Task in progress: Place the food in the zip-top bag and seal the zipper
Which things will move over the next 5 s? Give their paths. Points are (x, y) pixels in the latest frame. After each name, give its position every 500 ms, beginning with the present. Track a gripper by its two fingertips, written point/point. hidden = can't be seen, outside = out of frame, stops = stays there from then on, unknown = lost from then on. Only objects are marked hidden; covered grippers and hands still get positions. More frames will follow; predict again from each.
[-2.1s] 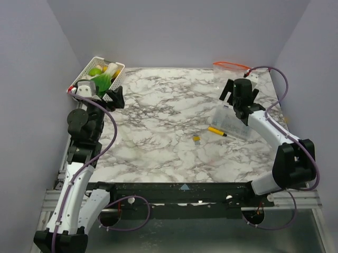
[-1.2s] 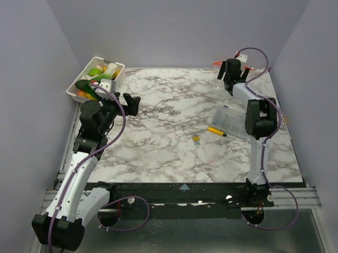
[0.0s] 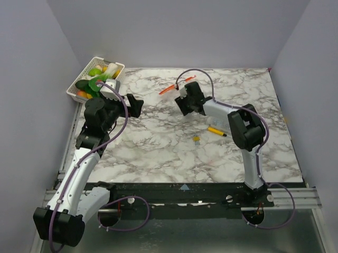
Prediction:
clear zip-top bag with orange zipper: (182, 99) (175, 108) (175, 109) (175, 109) (176, 109) (176, 109) (178, 108) (176, 109) (170, 109) (165, 109) (161, 112)
robot's left gripper: (126, 97)/(143, 100) (127, 98)/(144, 101) (121, 95)/(140, 98) (115, 94)/(134, 96) (115, 94)/(135, 96) (116, 94)/(135, 96) (123, 96)/(141, 99) (131, 97)/(147, 97) (146, 107)/(155, 107) (147, 111)/(154, 110) (140, 107)/(151, 105)
robot's right gripper: (182, 110)/(190, 105) (186, 115)/(197, 107) (171, 87)/(187, 92) (159, 95)/(175, 98) (161, 102)/(176, 99) (161, 101)/(174, 99) (165, 104)/(167, 104) (168, 98)/(168, 98) (164, 98)/(164, 98) (158, 101)/(158, 101) (156, 102)/(156, 102)

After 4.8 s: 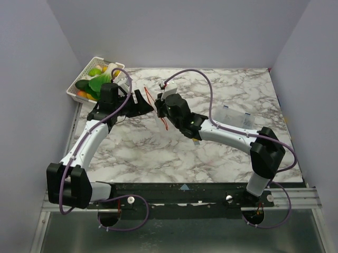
clear zip-top bag with orange zipper: (163, 111) (157, 113) (151, 115) (148, 117) (147, 117) (147, 117) (147, 117) (147, 117) (146, 116) (165, 107) (182, 99)
robot's left gripper: (144, 110)/(153, 108) (139, 106)/(148, 105) (140, 105)/(140, 105) (139, 105)/(139, 105) (139, 104)/(139, 104) (139, 104)/(139, 104) (139, 104)/(139, 104) (139, 104)/(139, 104) (140, 105)/(140, 105) (137, 106)/(148, 106) (115, 101)/(131, 97)
robot's right gripper: (155, 102)/(155, 102) (153, 101)/(153, 101) (145, 101)/(152, 99) (138, 105)/(158, 102) (141, 102)/(153, 101) (145, 106)/(147, 106) (144, 109)/(145, 108) (143, 109)/(145, 109) (148, 109)/(148, 109) (168, 97)/(168, 97) (189, 90)/(189, 90)

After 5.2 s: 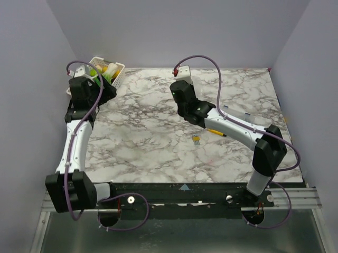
clear zip-top bag with orange zipper: (187, 97) (182, 98) (181, 98) (181, 99) stops
white plastic basket: (97, 82) (97, 82) (97, 82) (98, 83) (104, 87) (120, 95) (133, 98) stops
dark green avocado: hidden hidden hidden hidden hidden hidden (120, 101) (120, 100) (119, 100) (119, 93) (127, 83)
green bok choy: (104, 79) (104, 79) (104, 79) (106, 80) (115, 83) (131, 91) (139, 95) stops
robot's left gripper: (102, 95)/(115, 88) (84, 70)/(93, 59) (86, 88)/(91, 73) (91, 98)/(95, 82) (105, 104)/(109, 89) (127, 114)/(132, 98) (116, 104)/(127, 91) (110, 99)/(120, 85) (119, 106)/(124, 93) (115, 101)/(118, 94) (125, 87)/(131, 83)
robot's right gripper: (187, 89)/(187, 89) (183, 89)/(183, 89) (182, 91)/(182, 91) (181, 92)/(181, 92) (181, 94)/(181, 94) (181, 93)/(181, 93) (180, 94)/(180, 94) (180, 94)/(180, 94) (180, 94)/(180, 94) (180, 94)/(180, 94) (178, 96)/(178, 96)

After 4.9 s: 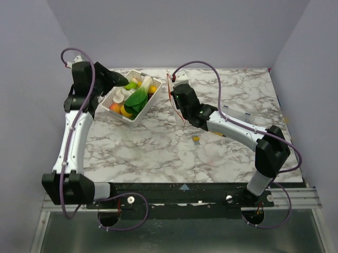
clear zip-top bag with orange zipper: (180, 100) (176, 104) (173, 104) (173, 104) (174, 103) (176, 104) (178, 103) (177, 105) stops
dark green avocado: (119, 80) (161, 97) (162, 103) (166, 105) (177, 111) (181, 113) (182, 112) (180, 112) stops
robot's left gripper: (113, 83)/(119, 76) (158, 96)/(162, 96) (159, 103)/(165, 102) (160, 105)/(168, 104) (161, 105)/(174, 105) (138, 97)/(152, 97) (115, 104)/(128, 99) (107, 97)/(117, 94) (110, 106)/(119, 104) (111, 107)/(116, 106) (110, 104)/(114, 103)
robot's right gripper: (180, 95)/(180, 95) (174, 99)/(174, 99) (171, 99)/(171, 99) (171, 97)/(171, 97) (172, 93)/(172, 93) (175, 98)/(175, 98) (180, 97)/(180, 97) (181, 98)/(181, 98) stops

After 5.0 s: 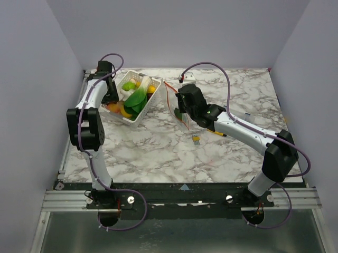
orange peach: (113, 106) (112, 101) (156, 102) (172, 95) (174, 100) (178, 109) (185, 122) (186, 125) stops
robot's left gripper: (109, 104)/(114, 103) (109, 97)/(114, 95) (150, 97)/(155, 98) (167, 91)/(170, 92) (168, 98)/(172, 99) (167, 97)/(177, 97) (161, 94)/(173, 96) (122, 97)/(135, 93) (110, 101)/(118, 91) (114, 107)/(121, 97) (114, 106)/(121, 94)

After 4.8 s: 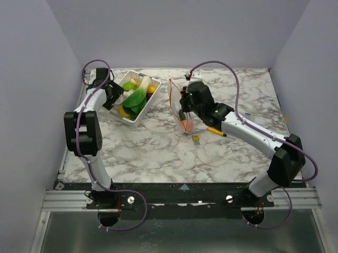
white mushroom cluster: (123, 96) (123, 95) (123, 94) (122, 94) (121, 94) (122, 94) (121, 92) (117, 89) (130, 89) (160, 102) (166, 106)
robot's left gripper: (113, 105)/(121, 94) (115, 106)/(121, 94) (116, 101)/(117, 99) (113, 95)/(114, 95) (114, 96)/(120, 87) (117, 96)/(119, 92) (117, 95)/(118, 94) (108, 85)/(110, 84) (113, 82)/(115, 82) (151, 94)/(152, 94) (162, 95)/(163, 95)
robot's right gripper: (181, 101)/(181, 101) (180, 101)/(180, 101) (180, 101)/(180, 101) (180, 101)/(180, 101) (180, 102)/(180, 102) (180, 102)/(180, 102) (180, 103)/(180, 103) (180, 103)/(180, 103) (179, 102)/(179, 102) (177, 101)/(177, 101) (173, 101)/(173, 101)

